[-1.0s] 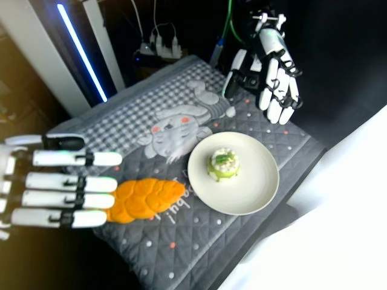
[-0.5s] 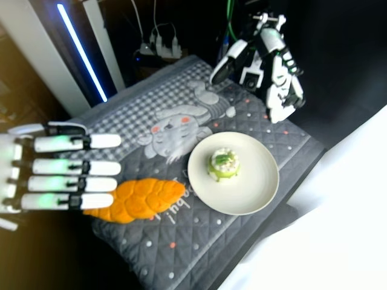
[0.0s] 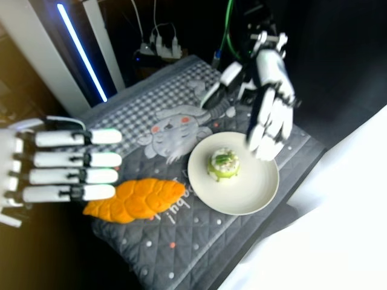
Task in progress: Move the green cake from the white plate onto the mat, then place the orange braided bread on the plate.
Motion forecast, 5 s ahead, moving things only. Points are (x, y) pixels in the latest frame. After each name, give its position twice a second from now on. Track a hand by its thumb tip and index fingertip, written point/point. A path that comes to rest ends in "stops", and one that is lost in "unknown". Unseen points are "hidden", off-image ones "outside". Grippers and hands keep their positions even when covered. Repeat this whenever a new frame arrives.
green cake: (223, 164) (223, 164) (223, 164) (223, 164) (227, 155) (224, 133) (203, 111) (201, 109) (198, 109) stops
left robot hand: (82, 127)/(120, 136) (79, 114)/(113, 115) (80, 114)/(114, 114) (79, 111)/(114, 116) (80, 111)/(116, 119) (82, 110)/(117, 120) (84, 110)/(119, 121) (84, 109)/(121, 123) (85, 109)/(122, 124) (82, 124)/(118, 134) (83, 158)/(139, 176)
right robot hand: (204, 108)/(251, 149) (202, 127)/(239, 174) (197, 135)/(227, 185) (209, 146)/(221, 183) (215, 143)/(224, 171) (210, 122)/(221, 147) (193, 98)/(198, 121) (192, 95)/(196, 119) (192, 92)/(192, 122) (189, 82)/(195, 124) (189, 77)/(198, 116)

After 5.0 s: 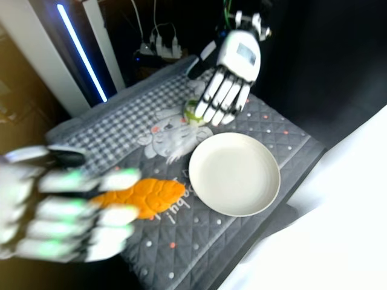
orange braided bread: (135, 200) (135, 200) (135, 200) (135, 200) (135, 200) (136, 200) (131, 199) (122, 178) (141, 155) (188, 164) (221, 169)
left robot hand: (83, 158)/(139, 176) (126, 136)/(193, 141) (122, 152)/(189, 167) (121, 157)/(186, 176) (116, 159)/(176, 185) (117, 172)/(173, 200) (116, 188)/(163, 209) (105, 168)/(157, 186) (124, 141)/(177, 155) (174, 149)/(224, 164) (213, 152)/(255, 163)
right robot hand: (189, 77)/(198, 116) (204, 51)/(232, 74) (202, 50)/(229, 70) (202, 43)/(234, 58) (203, 45)/(235, 59) (203, 45)/(233, 59) (204, 45)/(232, 58) (201, 48)/(229, 63) (198, 50)/(224, 67) (193, 54)/(217, 74) (186, 59)/(203, 81)

